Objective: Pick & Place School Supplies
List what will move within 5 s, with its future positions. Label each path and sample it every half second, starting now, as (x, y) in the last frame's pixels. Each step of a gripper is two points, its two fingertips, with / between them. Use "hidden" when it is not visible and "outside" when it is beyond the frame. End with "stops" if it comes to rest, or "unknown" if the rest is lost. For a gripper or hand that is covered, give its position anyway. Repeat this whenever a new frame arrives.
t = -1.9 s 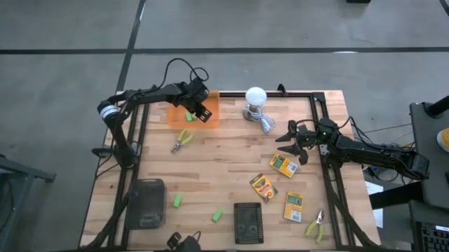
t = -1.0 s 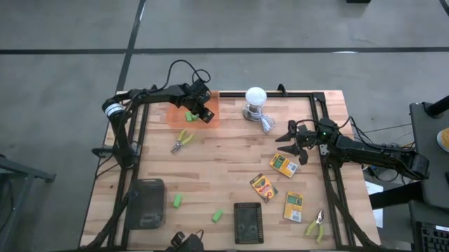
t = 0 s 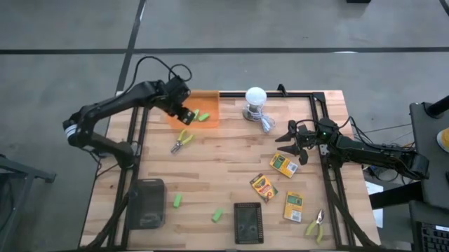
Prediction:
robot's left gripper: (182, 113)/(187, 116) (178, 142)/(184, 144) (177, 170)/(183, 173) (176, 185)/(182, 190) (172, 193)/(177, 199) (176, 197)/(179, 202) (173, 196)/(177, 201) (173, 195)/(180, 203) stops

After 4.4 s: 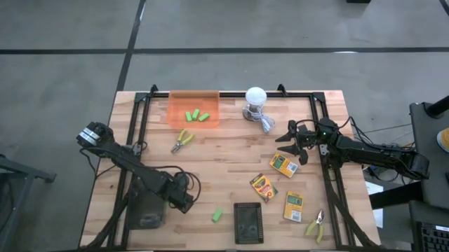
green eraser: hidden hidden hidden hidden hidden hidden hidden hidden (207, 164) (211, 148) hidden
robot's left gripper: (175, 194)/(183, 201) (174, 196)/(181, 203) (176, 196)/(184, 204) (178, 197)/(183, 202) (179, 198)/(182, 201) (178, 198)/(180, 201) (178, 199)/(181, 201) (189, 188)/(191, 191) (208, 164)/(211, 166) (209, 137)/(213, 139) (205, 103)/(208, 105)

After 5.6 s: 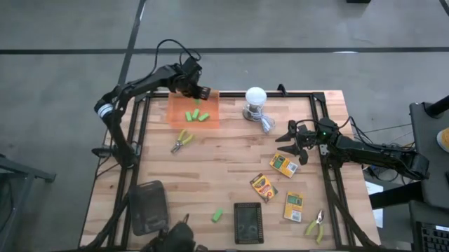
green eraser: (197, 100) (206, 109) (203, 106) (205, 106) (205, 106) hidden hidden (205, 106) stops
robot's left gripper: (197, 96)/(200, 96) (204, 104)/(207, 105) (202, 102)/(205, 103) (203, 102)/(208, 103) (211, 87)/(216, 89) (211, 103)/(215, 106) (215, 148)/(219, 154) (216, 190)/(218, 196) (212, 198)/(215, 205) (217, 204)/(222, 211) (215, 208)/(221, 214)

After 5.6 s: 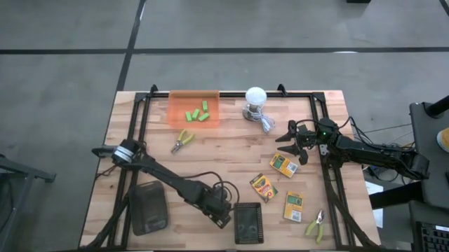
robot's left gripper: (214, 211)/(220, 216) (216, 212)/(221, 218) (215, 213)/(220, 218) (215, 214)/(218, 217) (210, 214)/(212, 217) (213, 209)/(215, 212) (225, 210)/(226, 213) (222, 213)/(222, 219) (220, 209)/(220, 215) (203, 209)/(203, 215) (208, 208)/(210, 212)

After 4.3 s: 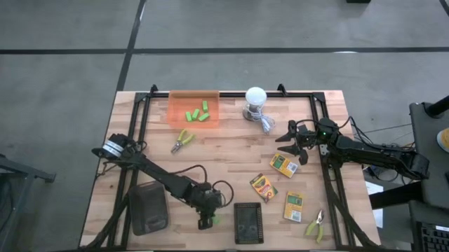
green eraser: (215, 218) hidden hidden hidden hidden hidden (213, 209) (213, 209) hidden hidden hidden
robot's left gripper: (212, 212)/(212, 217) (202, 207)/(203, 212) (208, 207)/(211, 212) (207, 204)/(212, 212) (209, 205)/(213, 213) (210, 205)/(214, 213) (209, 204)/(213, 212) (208, 205)/(212, 212) (208, 207)/(211, 213) stops

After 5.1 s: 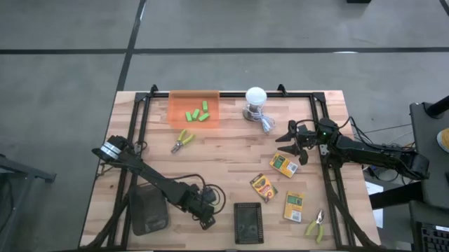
green eraser: hidden hidden hidden hidden hidden hidden hidden hidden (209, 176) (211, 152) (206, 120)
robot's left gripper: (205, 208)/(207, 212) (204, 207)/(206, 211) (200, 203)/(202, 207) (201, 203)/(203, 207) (198, 202)/(203, 209) (197, 202)/(201, 209) (194, 201)/(197, 205) (194, 200)/(197, 204) (201, 189)/(204, 193) (207, 153)/(210, 156) (204, 122)/(207, 124)

